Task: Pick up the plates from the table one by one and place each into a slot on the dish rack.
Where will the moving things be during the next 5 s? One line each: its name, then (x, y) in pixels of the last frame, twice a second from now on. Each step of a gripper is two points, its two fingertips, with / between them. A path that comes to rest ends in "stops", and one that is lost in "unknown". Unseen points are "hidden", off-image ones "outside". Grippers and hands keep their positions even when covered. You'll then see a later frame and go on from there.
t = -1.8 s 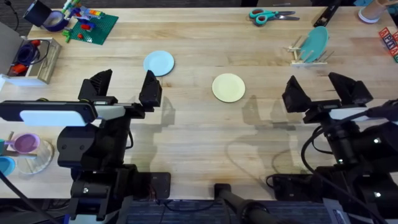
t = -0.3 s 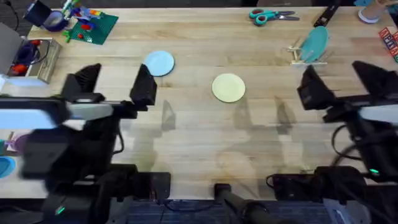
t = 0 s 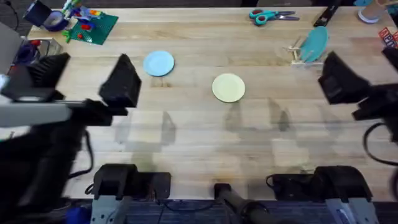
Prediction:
robot's left gripper: (67, 54)/(119, 54) (37, 16)/(101, 15) outside outside outside outside (162, 25)/(162, 25) (191, 42)/(191, 42) (206, 58)/(206, 58) (223, 67)/(223, 67) (224, 76)/(224, 76)
robot's right gripper: (335, 54)/(386, 51) (357, 25)/outside (349, 18)/outside (343, 15)/(394, 14) stops

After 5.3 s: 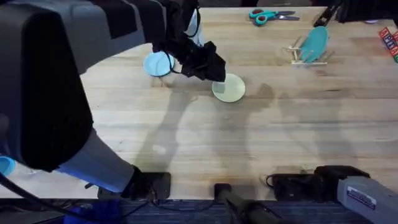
robot's left gripper: (223, 78)/(223, 78) (222, 79)/(222, 79) (219, 87)/(219, 87) stops
robot's right gripper: (343, 15)/(394, 14) (343, 15)/(394, 14) (343, 15)/(394, 14) (343, 15)/(394, 14) (318, 23)/(359, 24) (273, 44)/(299, 50) (247, 65)/(269, 71) (239, 77)/(257, 85) (234, 74)/(253, 84) (229, 74)/(247, 83) (235, 77)/(243, 81)

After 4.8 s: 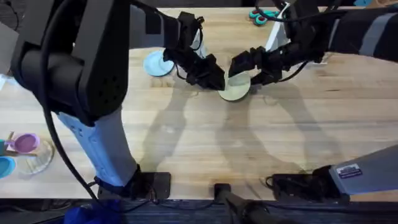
pale yellow plate: (234, 85) (233, 83) (233, 83) (233, 82) (239, 70) (261, 53) (291, 44) (313, 39) (314, 39) (317, 37) (329, 29)
robot's left gripper: (222, 87)/(222, 87) (222, 87)/(222, 87) (222, 87)/(222, 87) (215, 84)/(215, 84) (200, 56)/(200, 56) (173, 57)/(173, 57) (156, 51)/(156, 51) (135, 49)/(176, 56) stops
robot's right gripper: (231, 76)/(246, 82) (241, 78)/(241, 78) (240, 78)/(240, 78) (239, 80)/(239, 80) (245, 64)/(245, 64) (267, 39)/(267, 39) (315, 33)/(315, 33) (324, 31)/(324, 31) (325, 31)/(325, 31) (329, 29)/(329, 29) (345, 21)/(345, 21)

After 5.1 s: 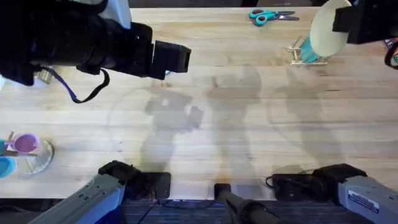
pale yellow plate: (331, 27) (334, 21) (326, 23) (327, 26) (326, 28) (325, 30) (320, 30) (313, 34) (306, 41) (303, 45) (303, 45)
robot's right gripper: (344, 19)/(344, 19) (350, 11)/(350, 11) (334, 14)/(334, 14) (338, 18)/(338, 18) (332, 24)/(332, 24) (332, 22)/(332, 22) (328, 22)/(328, 22) (319, 25)/(319, 25) (315, 29)/(315, 29) (310, 36)/(310, 36) (310, 36)/(314, 36)

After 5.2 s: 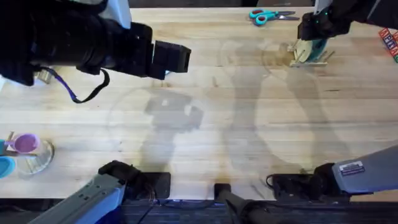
robot's left gripper: (135, 50)/(176, 58) (135, 50)/(176, 58) (135, 50)/(176, 58) (135, 50)/(176, 58) (135, 50)/(176, 58) (135, 50)/(176, 58) (149, 52)/(161, 55) (159, 59)/(160, 59) (147, 61)/(147, 61) (146, 49)/(146, 49) (147, 54)/(147, 54)
robot's right gripper: (310, 34)/(315, 34) (318, 23)/(326, 23) outside outside outside (299, 12)/(345, 1) (276, 20)/(314, 10) stops

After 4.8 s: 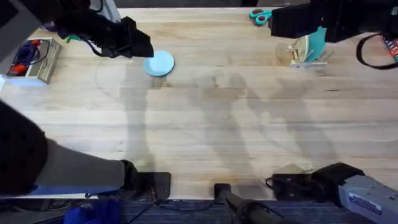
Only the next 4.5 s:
robot's left gripper: (150, 53)/(150, 53) (142, 57)/(142, 57) (143, 54)/(143, 54) (144, 60)/(144, 60) (148, 63)/(148, 63) stops
robot's right gripper: (274, 20)/(313, 10) (274, 20)/(313, 10) (274, 20)/(313, 10) (274, 20)/(313, 10) (274, 20)/(313, 10) (257, 25)/(291, 22) (221, 34)/(248, 40) (190, 35)/(213, 46) (173, 40)/(194, 54) (163, 48)/(183, 62)

